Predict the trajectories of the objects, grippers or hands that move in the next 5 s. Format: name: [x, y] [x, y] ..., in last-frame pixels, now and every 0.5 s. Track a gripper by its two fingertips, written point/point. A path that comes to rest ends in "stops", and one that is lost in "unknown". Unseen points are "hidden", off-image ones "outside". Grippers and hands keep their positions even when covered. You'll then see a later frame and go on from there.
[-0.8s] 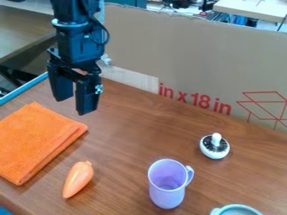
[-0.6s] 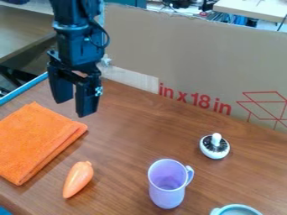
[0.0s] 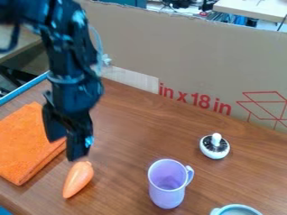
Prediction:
orange toy carrot: [78, 179] [78, 179] [75, 178] [81, 124] [74, 79] [73, 82] [73, 86] [73, 91] [73, 92] stops
black robot gripper: [57, 139]/[77, 158] [70, 158]/[89, 178] [68, 171]/[85, 187] [75, 126]/[91, 136] [68, 81]/[84, 87] [67, 84]/[82, 89] [67, 88]/[81, 93] [66, 94]/[80, 99] [67, 90]/[83, 98] [67, 84]/[86, 95] [67, 80]/[87, 93]

